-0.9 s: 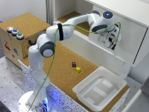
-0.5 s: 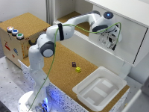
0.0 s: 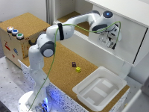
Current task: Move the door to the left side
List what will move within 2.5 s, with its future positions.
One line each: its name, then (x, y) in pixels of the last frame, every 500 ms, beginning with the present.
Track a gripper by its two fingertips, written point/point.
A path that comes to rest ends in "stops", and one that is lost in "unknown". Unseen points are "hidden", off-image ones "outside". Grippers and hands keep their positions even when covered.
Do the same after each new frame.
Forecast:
white sliding cabinet door: (115, 33) (111, 31) (105, 28) (99, 25) (93, 22) (90, 21)
gripper: (112, 39)/(109, 37) (108, 37)/(105, 35) (101, 33)/(99, 32) (95, 30)/(92, 29) (88, 27)/(86, 26) (83, 24)/(81, 24)

